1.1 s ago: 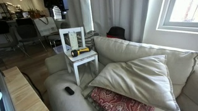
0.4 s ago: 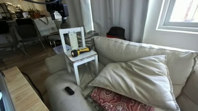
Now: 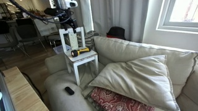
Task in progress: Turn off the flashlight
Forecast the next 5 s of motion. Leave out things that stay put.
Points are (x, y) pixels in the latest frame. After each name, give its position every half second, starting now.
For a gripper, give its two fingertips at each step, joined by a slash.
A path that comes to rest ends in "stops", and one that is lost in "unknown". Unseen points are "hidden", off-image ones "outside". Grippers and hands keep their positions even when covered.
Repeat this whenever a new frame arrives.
gripper: (75, 33)/(67, 31) (77, 34)/(68, 31) (72, 42)/(66, 39) (76, 45)/(74, 45) (77, 48)/(77, 48) (79, 49)/(79, 49) stops

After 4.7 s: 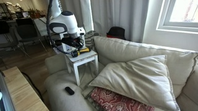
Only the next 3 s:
gripper: (79, 50)/(79, 50) (81, 50)/(81, 50) (82, 48)/(80, 47) (77, 45)/(70, 42) (67, 36)/(57, 31) (58, 28)/(48, 25) (56, 27)/(46, 24)

